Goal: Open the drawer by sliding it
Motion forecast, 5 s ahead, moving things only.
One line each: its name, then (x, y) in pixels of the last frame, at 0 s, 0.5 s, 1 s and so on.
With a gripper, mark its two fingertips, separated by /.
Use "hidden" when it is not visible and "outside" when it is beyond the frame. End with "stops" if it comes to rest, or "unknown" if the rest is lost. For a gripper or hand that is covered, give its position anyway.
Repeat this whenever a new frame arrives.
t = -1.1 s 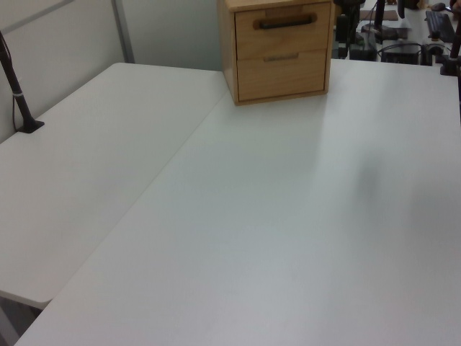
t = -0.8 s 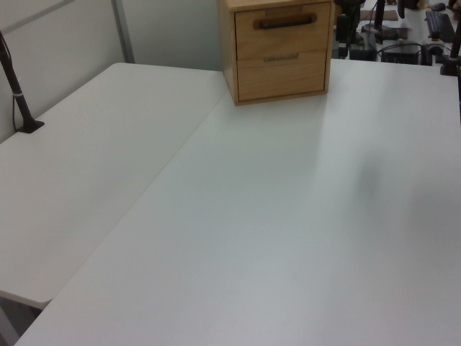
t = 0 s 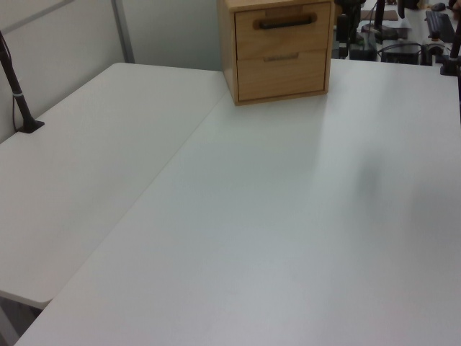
wooden drawer with black handle: (283, 31) (283, 31) (283, 31) (283, 31) (283, 31) (283, 31) (283, 31) (284, 34) (289, 42) (293, 47) (293, 47)
gripper: (351, 44)/(344, 56) (350, 43)/(342, 55) (323, 32)/(324, 48) (299, 15)/(304, 37) (297, 9)/(300, 31) (294, 12)/(296, 30) (294, 13)/(295, 27) (296, 16)/(299, 29) (304, 25)/(308, 38) (297, 45)/(300, 51) (302, 50)/(305, 61)

